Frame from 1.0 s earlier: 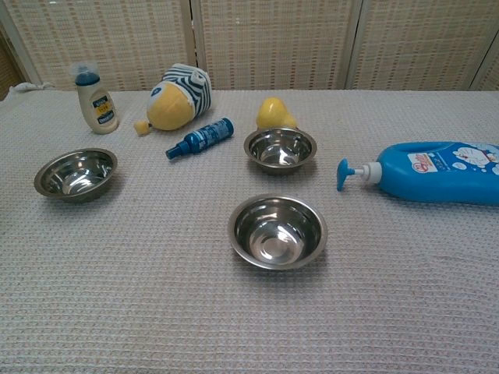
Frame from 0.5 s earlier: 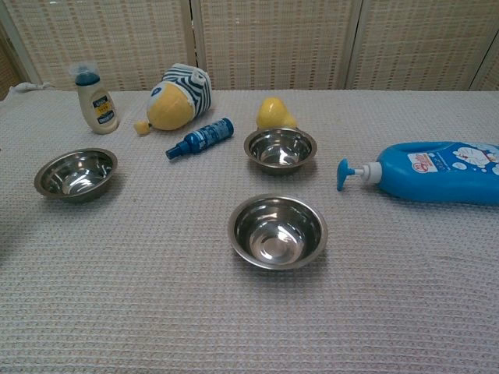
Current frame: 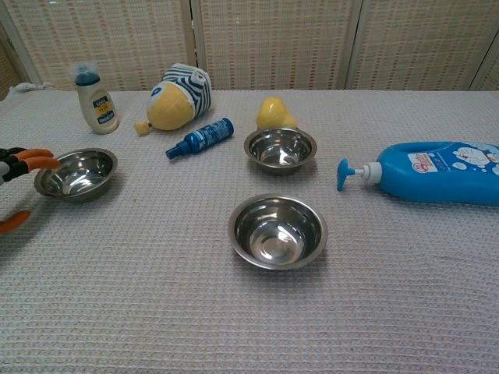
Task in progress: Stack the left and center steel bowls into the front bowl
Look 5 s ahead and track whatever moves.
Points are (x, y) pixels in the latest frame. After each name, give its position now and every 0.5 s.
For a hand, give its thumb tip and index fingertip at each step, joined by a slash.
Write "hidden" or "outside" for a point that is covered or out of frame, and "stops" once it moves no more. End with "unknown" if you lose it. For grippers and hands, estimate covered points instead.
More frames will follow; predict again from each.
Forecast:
steel bowl: (76, 175) (77, 175) (136, 163) (291, 196) (277, 221) (277, 228) stops
steel bowl: (280, 150) (280, 150) (280, 150) (280, 150) (280, 150) (280, 150) (280, 150) (280, 150) (278, 150) (267, 149) (267, 146)
left robot hand: (29, 213)/(61, 164) (61, 196)/(64, 186) (107, 181)/(111, 171) (251, 211)/(259, 200) (241, 231)/(251, 225) (220, 243)/(265, 188) (95, 212)/(141, 145) (12, 198)/(51, 129) (0, 185)/(9, 115) outside outside
right robot hand: outside outside outside outside outside outside (455, 163)/(400, 87) (371, 173)/(333, 129) (308, 173)/(288, 149) (279, 164)/(278, 156) (290, 166)/(286, 158)

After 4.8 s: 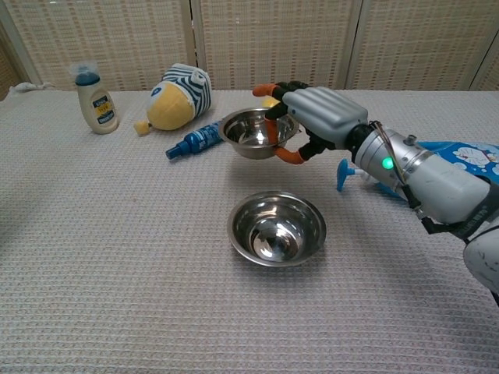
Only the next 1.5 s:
steel bowl: (258, 133) (281, 164) (279, 215) (278, 227)
right robot hand: (277, 151)/(274, 143) (309, 188)/(306, 181) (328, 224)/(279, 166) (465, 190)/(423, 114)

